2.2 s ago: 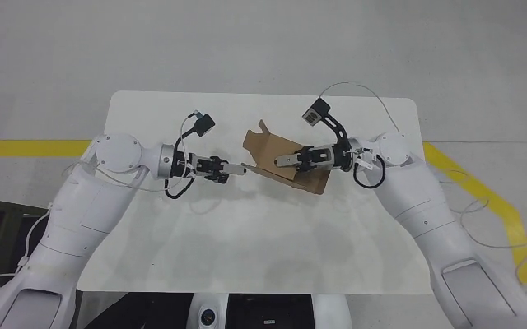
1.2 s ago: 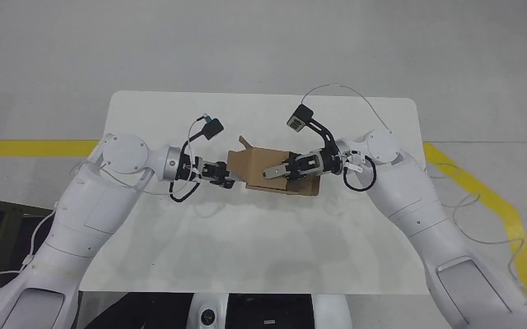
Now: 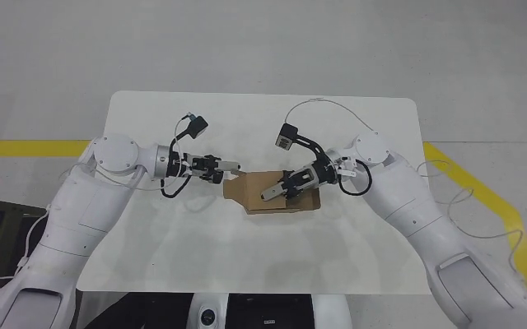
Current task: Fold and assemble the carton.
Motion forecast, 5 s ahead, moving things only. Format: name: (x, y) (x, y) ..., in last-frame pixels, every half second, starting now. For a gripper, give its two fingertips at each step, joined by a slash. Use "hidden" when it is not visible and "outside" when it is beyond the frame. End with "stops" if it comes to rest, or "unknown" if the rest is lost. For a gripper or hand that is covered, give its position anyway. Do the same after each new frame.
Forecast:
brown cardboard carton: (274, 192) (275, 185) (273, 186) (283, 176) (285, 174) (283, 174) (282, 173) stops
robot's left gripper: (222, 174)/(238, 166) (226, 180)/(243, 175) (229, 181)/(245, 175) (219, 168)/(231, 158) (220, 167)/(239, 162) (217, 171)/(239, 159) (222, 175)/(242, 162) (225, 178)/(245, 166) (232, 181)/(249, 168) stops
robot's right gripper: (262, 197)/(262, 197) (261, 188)/(261, 189) (259, 191)/(259, 191) (275, 175)/(275, 175) (269, 175)/(269, 175) (268, 175)/(268, 175) (266, 176)/(266, 176) (266, 173)/(266, 173) (259, 175)/(259, 175) stops

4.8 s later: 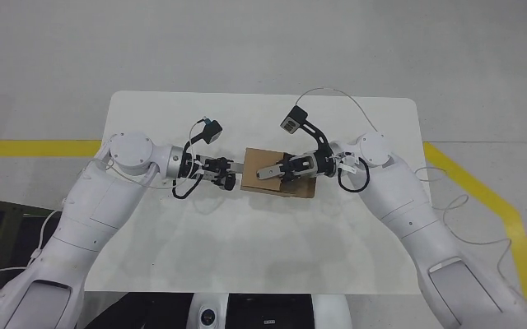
brown cardboard carton: (278, 173) (278, 174) (275, 177) (273, 180) (272, 183) (279, 182) (286, 182) stops
robot's left gripper: (234, 181)/(250, 168) (236, 182)/(252, 168) (217, 163)/(231, 150) (205, 143)/(219, 146) (202, 141)/(218, 150) (198, 131)/(221, 156) (203, 135)/(226, 165) (203, 135)/(226, 165) (207, 123)/(231, 168) (230, 137)/(243, 188) (233, 139)/(244, 191)
robot's right gripper: (257, 176)/(257, 176) (258, 176)/(257, 176) (260, 184)/(260, 184) (251, 186)/(251, 186) (255, 170)/(260, 181) (276, 168)/(276, 181) (296, 162)/(294, 174) (302, 162)/(298, 172) stops

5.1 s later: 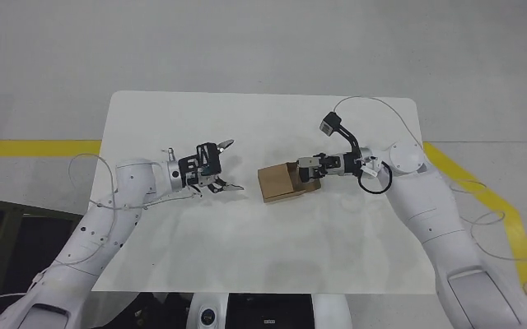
robot's left gripper: (231, 139)/(242, 190) (254, 165)/(262, 217) (258, 154)/(272, 200) (260, 154)/(271, 202) (261, 155)/(268, 203) stops
robot's right gripper: (300, 162)/(296, 172) (313, 170)/(309, 181) (310, 185)/(307, 197) (298, 179)/(296, 190) (290, 181)/(289, 191) (276, 179)/(277, 189) (291, 169)/(289, 181) (297, 164)/(297, 175) (286, 176)/(290, 184) (281, 171)/(281, 184) (273, 170)/(272, 184)

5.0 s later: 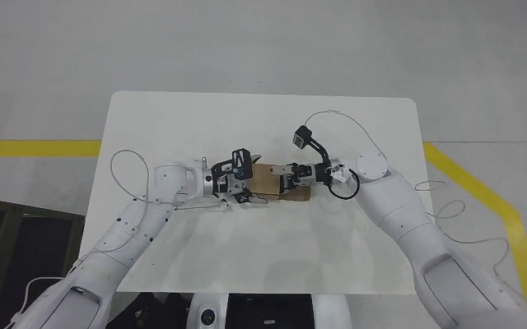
robot's right gripper: (273, 170)/(272, 184) (271, 168)/(268, 183) (289, 162)/(288, 176) (312, 160)/(311, 175) (306, 171)/(306, 188) (311, 165)/(299, 186) (296, 174)/(294, 189) (290, 171)/(285, 187) (285, 174)/(283, 187) (283, 179)/(283, 185) (284, 180)/(284, 183)

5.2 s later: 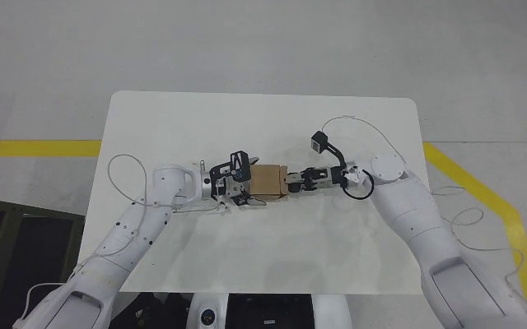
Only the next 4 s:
robot's left gripper: (256, 158)/(264, 205) (256, 158)/(264, 205) (255, 158)/(264, 206) (251, 154)/(261, 201) (222, 137)/(238, 181) (192, 100)/(218, 135) (168, 87)/(197, 120) stops
robot's right gripper: (285, 180)/(285, 183) (279, 181)/(280, 182) (280, 176)/(282, 181) (288, 172)/(288, 172) (310, 150)/(309, 152) (341, 124)/(344, 115) (367, 99)/(376, 90) stops

